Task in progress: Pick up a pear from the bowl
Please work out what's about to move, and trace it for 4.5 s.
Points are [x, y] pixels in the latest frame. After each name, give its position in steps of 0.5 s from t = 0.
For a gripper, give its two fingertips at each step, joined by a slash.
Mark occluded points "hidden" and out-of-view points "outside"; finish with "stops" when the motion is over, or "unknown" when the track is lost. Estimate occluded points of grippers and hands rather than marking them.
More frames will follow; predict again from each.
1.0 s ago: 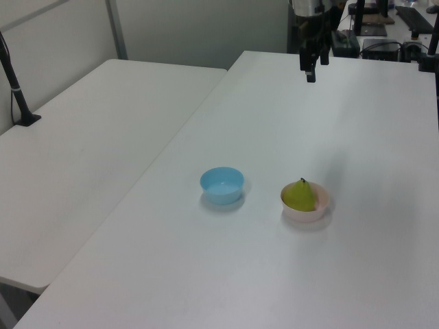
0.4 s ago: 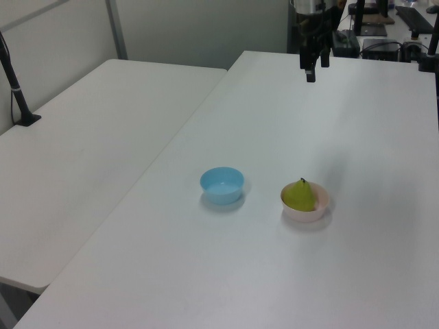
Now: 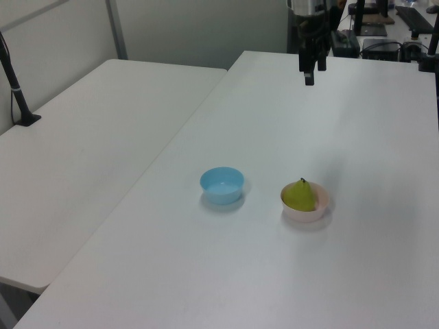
green pear: [300, 197] [300, 197] [300, 197] [300, 197] [299, 194] [298, 183] [297, 140] [305, 121] [307, 140] [307, 145]
gripper: [322, 72]/[311, 86] [311, 105]/[307, 122] [301, 161]/[299, 183] [302, 184]/[302, 202] [302, 186]/[302, 201] [300, 172]/[300, 187] [302, 130]/[299, 142] [311, 112]/[308, 123] [310, 133]/[307, 145] [306, 118]/[302, 135]

